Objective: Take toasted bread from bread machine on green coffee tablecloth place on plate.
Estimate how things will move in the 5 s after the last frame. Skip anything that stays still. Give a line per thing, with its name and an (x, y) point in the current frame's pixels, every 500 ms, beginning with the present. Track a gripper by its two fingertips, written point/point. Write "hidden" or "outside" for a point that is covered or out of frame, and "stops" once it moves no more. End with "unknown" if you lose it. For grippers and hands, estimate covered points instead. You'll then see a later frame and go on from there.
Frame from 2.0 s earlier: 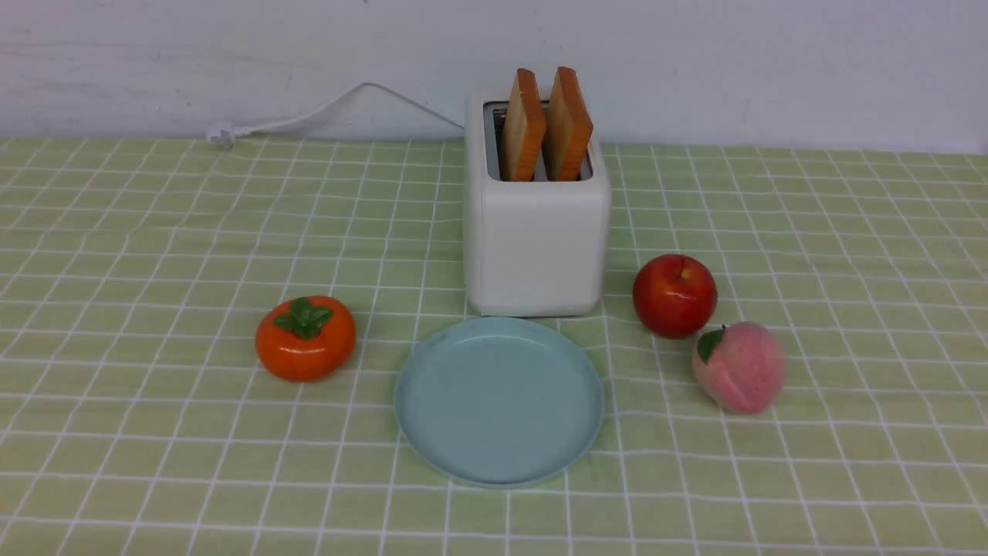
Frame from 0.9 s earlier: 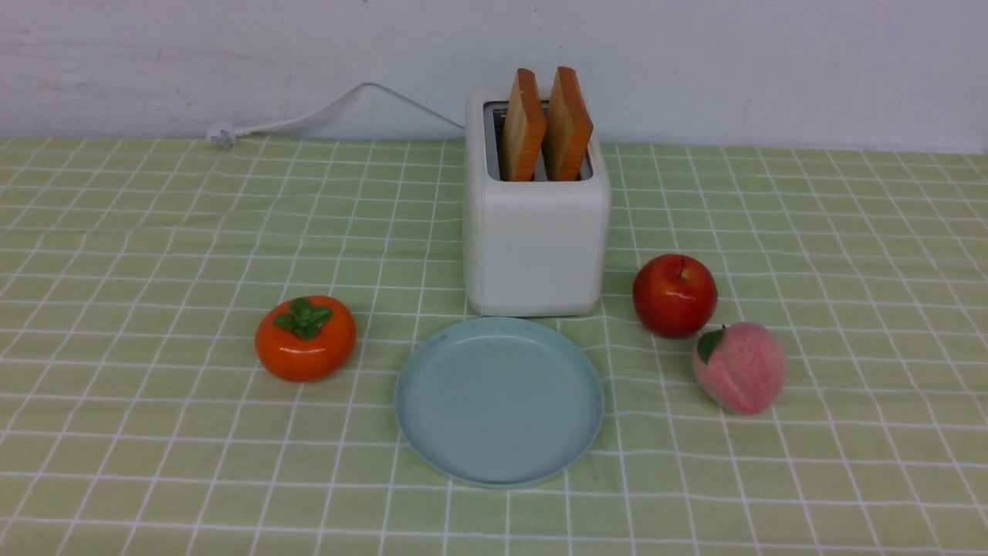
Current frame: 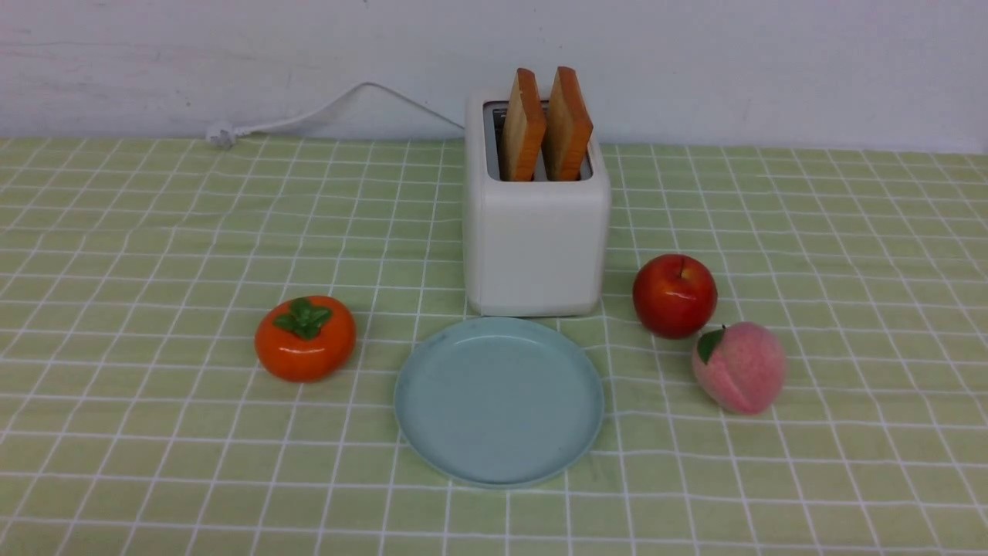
toasted bread slice: (523, 136) (523, 136) (523, 136) (523, 136) (523, 136) (523, 136) (523, 136) (520, 135) (502, 113) (448, 5) (526, 280)
robot's left gripper: outside outside outside (48, 304)/(48, 304) (257, 135)/(257, 135) (496, 149)/(501, 150) (521, 121)/(565, 131) (493, 118)/(543, 128) (508, 128)/(520, 130) outside (493, 258)/(505, 260)

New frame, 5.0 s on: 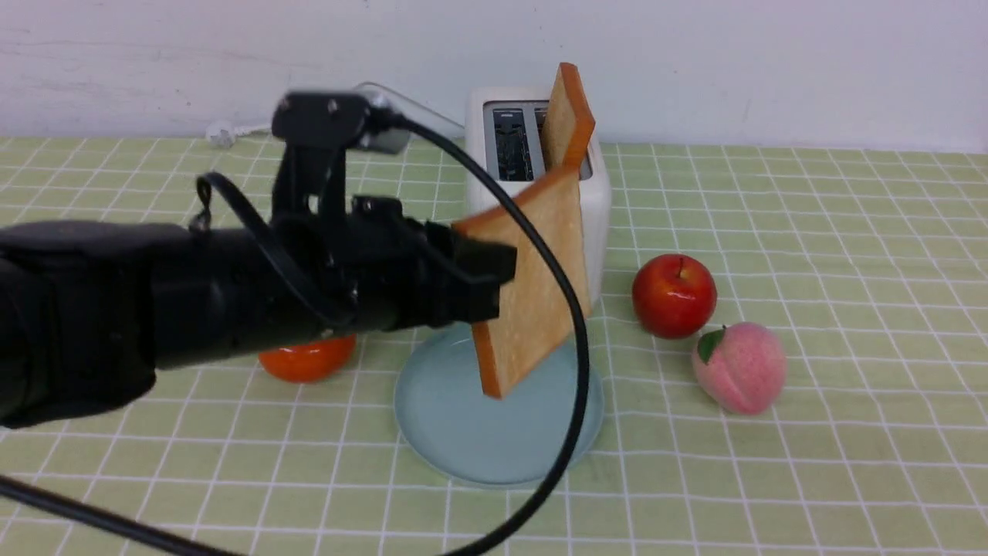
toasted bread slice: (526, 280) (526, 381) (504, 388) (490, 395) (482, 398) stops
toasted bread slice: (568, 131) (568, 131) (568, 131) (568, 131) (568, 131) (568, 131) (568, 131) (568, 131) (567, 130) (565, 128) (577, 57)
robot's left gripper: (493, 258)/(505, 260) (501, 356)/(512, 356) (435, 345)/(472, 344) (353, 230)/(426, 225) (286, 262)/(286, 262) (172, 444)/(172, 444) stops
robot's right gripper: outside outside outside outside (901, 371)/(907, 367) (709, 252)/(714, 250) (603, 136)/(615, 132) (564, 89)/(614, 81) (560, 116)/(593, 111) (570, 110)/(584, 108) outside

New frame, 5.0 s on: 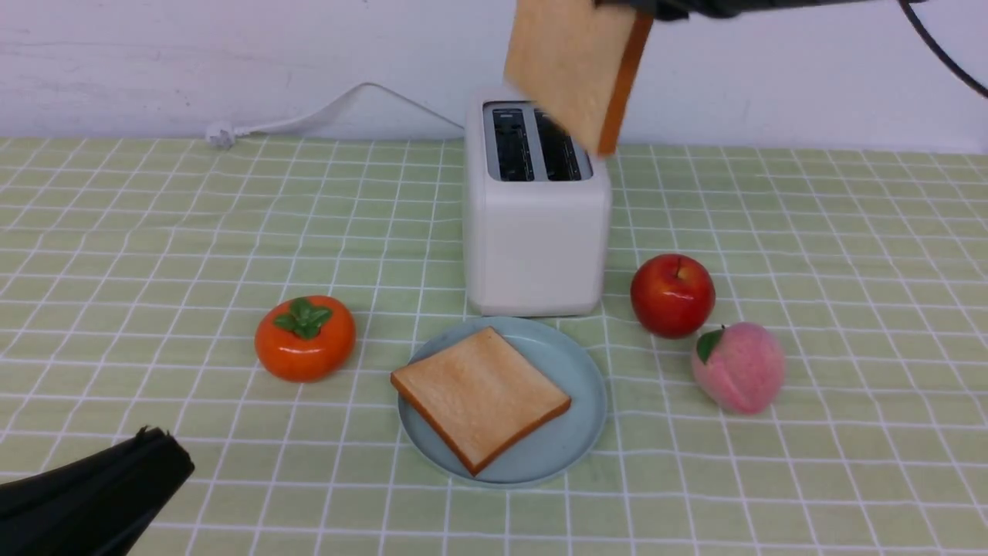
toasted bread slice: (577, 57) (479, 338) (488, 347) (497, 355) (503, 377) stops
robot's left gripper: (175, 448)/(176, 448) (187, 459)/(187, 459) (199, 471)/(199, 471) (200, 471)/(200, 472) (195, 467)/(196, 467) (190, 461)/(190, 461) (185, 456)/(185, 456) stops
robot's right gripper: outside (501, 273)/(513, 275) (488, 295)/(499, 298) (522, 317)/(561, 314) (685, 206)/(703, 200) outside outside outside outside outside outside

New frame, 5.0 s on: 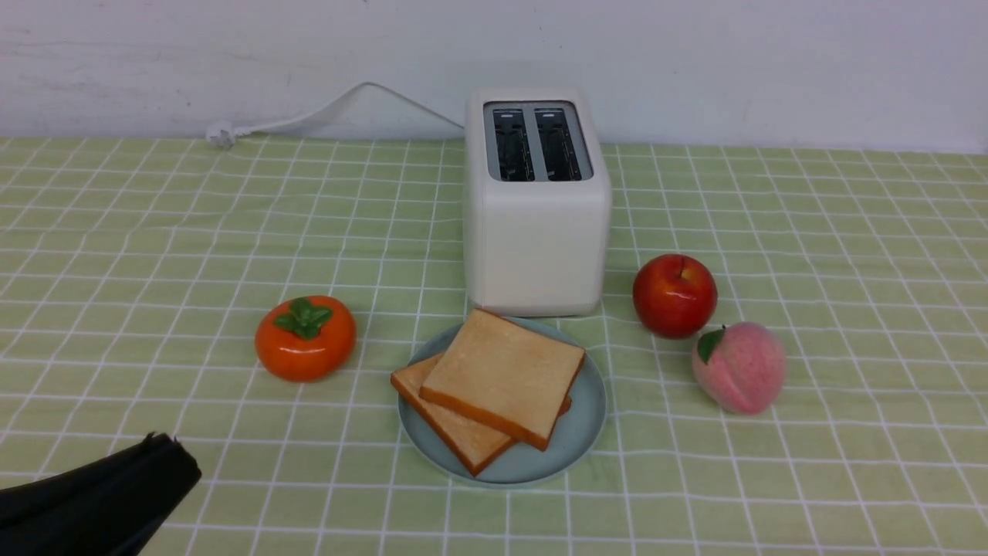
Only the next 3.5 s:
robot's left gripper: (181, 454)/(185, 457) (133, 420)/(137, 422) (140, 450)/(145, 453) (40, 426)/(45, 427) outside outside stops

